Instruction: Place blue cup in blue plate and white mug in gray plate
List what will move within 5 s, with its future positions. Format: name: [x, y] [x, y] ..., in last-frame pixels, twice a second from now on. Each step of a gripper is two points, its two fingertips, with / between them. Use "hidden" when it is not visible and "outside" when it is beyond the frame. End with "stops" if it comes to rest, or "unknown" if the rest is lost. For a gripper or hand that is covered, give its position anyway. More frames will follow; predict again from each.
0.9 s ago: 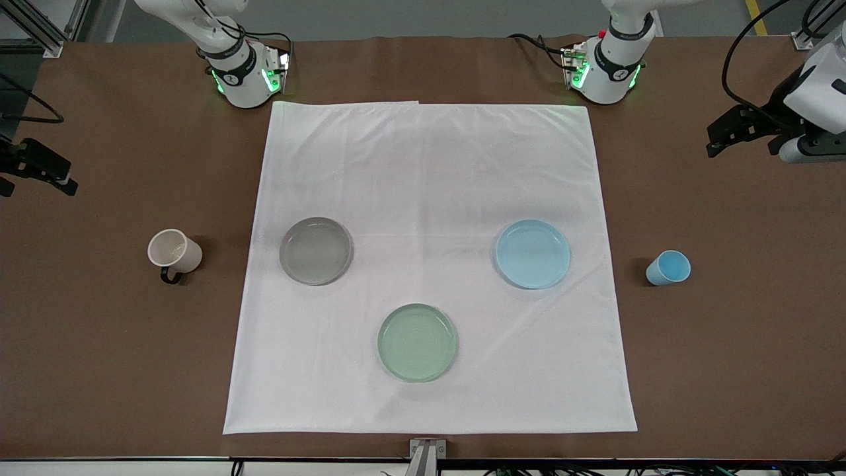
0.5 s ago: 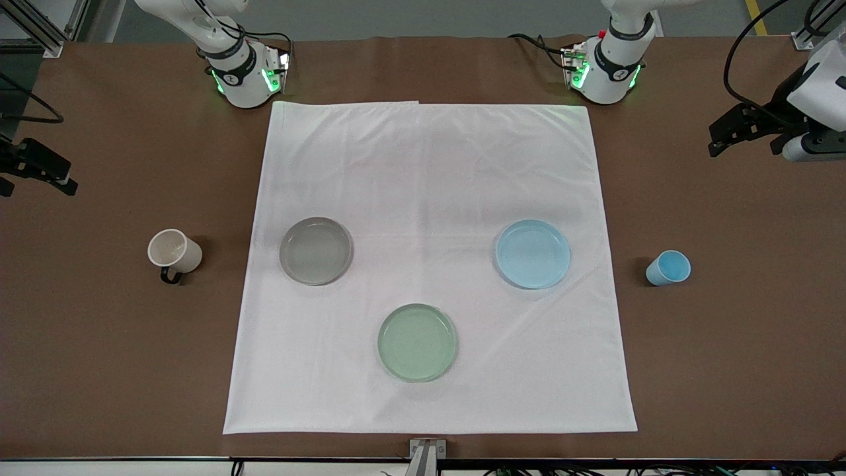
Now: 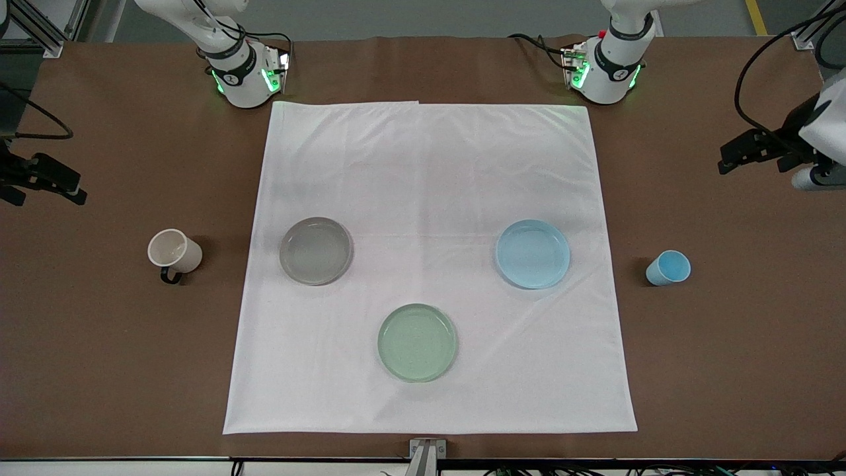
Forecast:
blue cup: [668, 268] [668, 268] [668, 268] [668, 268] [666, 269] [648, 261] [594, 249] [546, 247] [536, 247] stops
white mug with black handle: [174, 253] [174, 253] [174, 253] [174, 253] [174, 253] [174, 253] [177, 251] [188, 241] [266, 229] [302, 237] [306, 240]
robot's left gripper: [722, 171]/[776, 169] [712, 225]/[759, 221] [694, 254]/[734, 250] [672, 269]/[698, 266] [679, 269]/[680, 268] [668, 261]/[669, 261] [600, 248]/[601, 247] [551, 245]/[553, 245] [543, 250]/[555, 248] [581, 261]/[618, 250] [662, 266]/[707, 253]
robot's right gripper: [27, 201]/[83, 200] [55, 229]/[106, 229] [113, 284]/[153, 285] [135, 284]/[171, 284] [149, 279]/[180, 279] [159, 277]/[177, 277] [165, 277]/[172, 277] [172, 274]/[179, 273] [264, 254]/[271, 254] [295, 264]/[303, 264] [300, 268]/[308, 267]

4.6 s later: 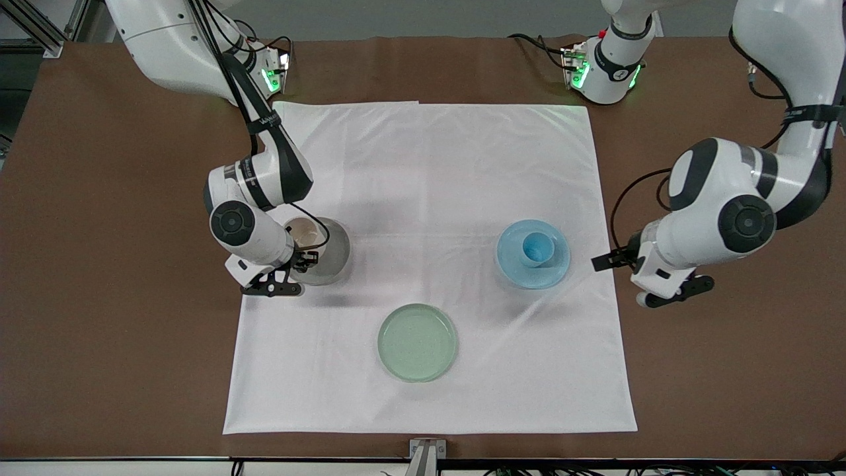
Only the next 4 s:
robot's left gripper: [598, 263]/[636, 251] [677, 263]/[722, 249] [720, 230]/[775, 219] [744, 192]/[803, 184] [741, 171]/[801, 164] [723, 154]/[780, 150] [705, 154]/[762, 152] stops
robot's right gripper: [296, 265]/[304, 265] [301, 269]/[309, 269] [302, 271]/[311, 271] [259, 235]/[293, 238] [149, 186]/[192, 192] [100, 185]/[146, 189] [38, 183]/[92, 185] [24, 182]/[80, 183] [15, 181]/[73, 183]

